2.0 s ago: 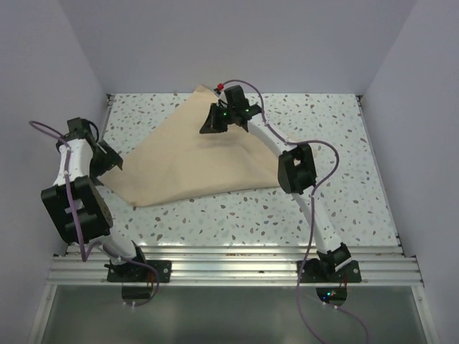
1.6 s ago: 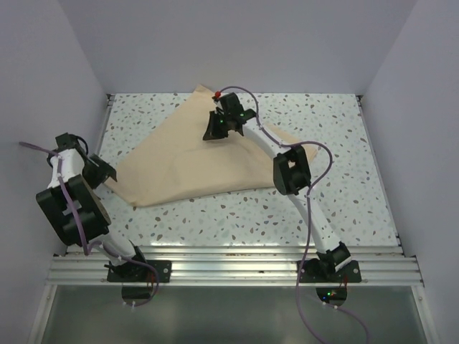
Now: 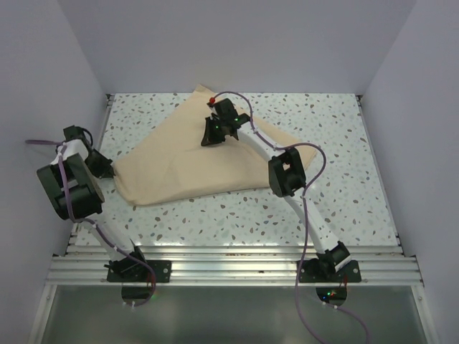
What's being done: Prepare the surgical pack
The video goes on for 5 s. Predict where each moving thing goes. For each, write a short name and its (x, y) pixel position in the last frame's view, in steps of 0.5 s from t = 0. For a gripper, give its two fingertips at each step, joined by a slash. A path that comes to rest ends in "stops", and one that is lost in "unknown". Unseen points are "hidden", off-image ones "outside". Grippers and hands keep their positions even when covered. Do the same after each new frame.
beige wrapping cloth: (208, 154) (218, 151) (226, 148) stops
robot's left gripper: (114, 175)/(114, 175) (143, 131)/(143, 131) (197, 129)/(197, 129) (215, 130)/(215, 130) (223, 136)/(223, 136) (225, 137)/(225, 137) (226, 138)/(226, 138) (232, 145)/(232, 145) (237, 151)/(241, 150) (236, 146)/(239, 146) (258, 169)/(258, 169)
robot's right gripper: (203, 145)/(203, 145) (203, 146)/(203, 146) (203, 146)/(203, 146) (203, 146)/(203, 146) (203, 146)/(203, 146) (203, 146)/(203, 146) (207, 144)/(207, 144) (235, 122)/(235, 122) (243, 121)/(243, 121) (265, 129)/(265, 129) (303, 144)/(313, 150)

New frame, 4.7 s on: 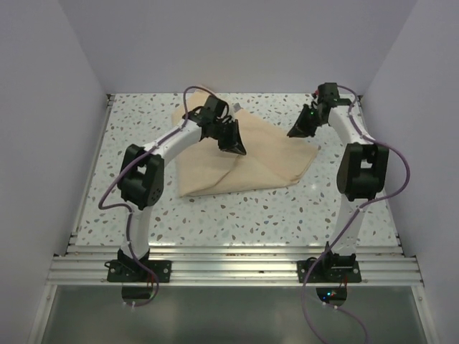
beige wrapping cloth: (228, 148) (228, 148) (228, 148) (228, 148) (228, 148) (228, 148) (228, 148) (222, 146) (219, 144) (217, 144) (215, 144)
robot's left gripper: (246, 153)/(246, 153) (255, 171)/(255, 171) (254, 172)/(254, 172) (254, 172)/(254, 172) (254, 170)/(254, 170) (253, 171)/(253, 171) (255, 183)/(255, 183) (255, 184)/(255, 184) (254, 183)/(254, 183) (233, 158)/(233, 158) (232, 166)/(232, 166)
robot's right gripper: (288, 135)/(289, 136) (306, 148)/(318, 156) (306, 145)/(319, 153) (309, 145)/(321, 153) (309, 150)/(315, 153) (310, 152)/(311, 152) (307, 152)/(307, 152) (292, 126)/(293, 126) (274, 122)/(274, 122) (270, 114)/(271, 114) (253, 118)/(253, 119)

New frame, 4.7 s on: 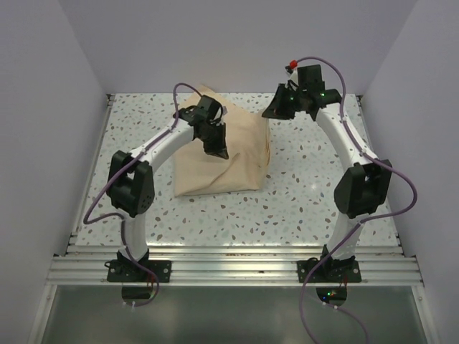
beige wrapping cloth: (217, 143) (213, 144) (210, 145) (209, 145) (209, 145) (209, 145) (209, 145) (209, 145) (207, 145) stops
robot's left gripper: (228, 158)/(228, 158) (232, 168)/(232, 168) (232, 170)/(232, 170) (217, 160)/(217, 160) (207, 181)/(207, 181) (208, 179)/(208, 179) (204, 179)/(206, 179) (187, 176)/(189, 176) (170, 176)/(171, 175) (169, 176)/(172, 175) (181, 160)/(182, 160)
robot's right gripper: (264, 115)/(264, 115) (246, 119)/(247, 119) (226, 126)/(226, 126) (227, 124)/(227, 124) (207, 132)/(207, 132) (195, 145)/(196, 145) (195, 138)/(196, 138) (193, 140)/(193, 140) (181, 152)/(182, 152) (173, 156)/(179, 157) (208, 140)/(214, 141)

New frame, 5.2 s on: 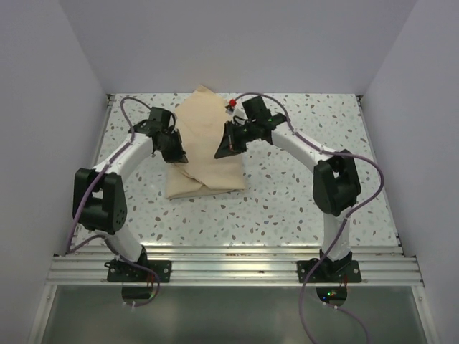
robot's left gripper: (187, 161)/(187, 161) (179, 165)/(179, 165) (178, 165)/(178, 165) (170, 162)/(179, 158) (166, 163)/(177, 158) (172, 165)/(175, 164) (172, 163)/(175, 162) (172, 163)/(175, 162) (174, 162)/(174, 162) (174, 160)/(174, 160) (173, 159)/(176, 159)
robot's right gripper: (216, 158)/(216, 158) (212, 184)/(212, 184) (212, 183)/(212, 183) (195, 178)/(196, 178) (220, 163)/(223, 163) (232, 162)/(235, 163) (232, 166)/(235, 167) stops

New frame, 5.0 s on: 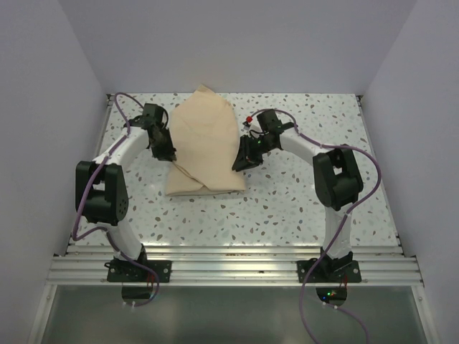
beige wrapping cloth: (204, 145) (204, 145) (204, 145) (204, 145) (204, 145) (204, 145) (204, 145) (206, 150) (208, 162) stops
robot's left gripper: (173, 159)/(176, 159) (174, 158)/(174, 158) (175, 149)/(175, 149) (171, 162)/(171, 162) (171, 163)/(172, 163) (168, 144)/(175, 141) (183, 135)/(183, 135) (182, 142)/(182, 142) (193, 159)/(193, 159) (190, 132)/(190, 132) (191, 138)/(192, 138)
robot's right gripper: (233, 169)/(236, 170) (232, 169)/(235, 170) (231, 170)/(235, 171) (231, 171)/(234, 172) (230, 173)/(233, 173) (213, 127)/(216, 128) (222, 134)/(224, 136) (226, 142)/(227, 143) (231, 156)/(232, 157) (223, 136)/(224, 137) (228, 128)/(229, 130)

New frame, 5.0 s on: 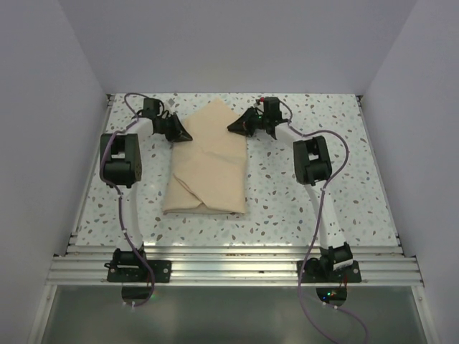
robot's left gripper: (191, 138)/(192, 138) (187, 132)/(188, 132) (178, 134)/(179, 133) (167, 125)/(172, 122) (165, 126)/(170, 122) (172, 125)/(177, 122) (166, 131)/(171, 128) (172, 141)/(173, 141) (178, 155)/(178, 155) (176, 152)/(176, 152) (176, 163)/(176, 163)
robot's right gripper: (228, 128)/(229, 130) (236, 128)/(237, 129) (230, 124)/(231, 125) (236, 118)/(239, 123) (241, 119)/(248, 125) (226, 124)/(233, 128) (237, 123)/(246, 128) (246, 139)/(246, 140) (240, 155)/(240, 155) (234, 150)/(234, 150) (236, 160)/(236, 160)

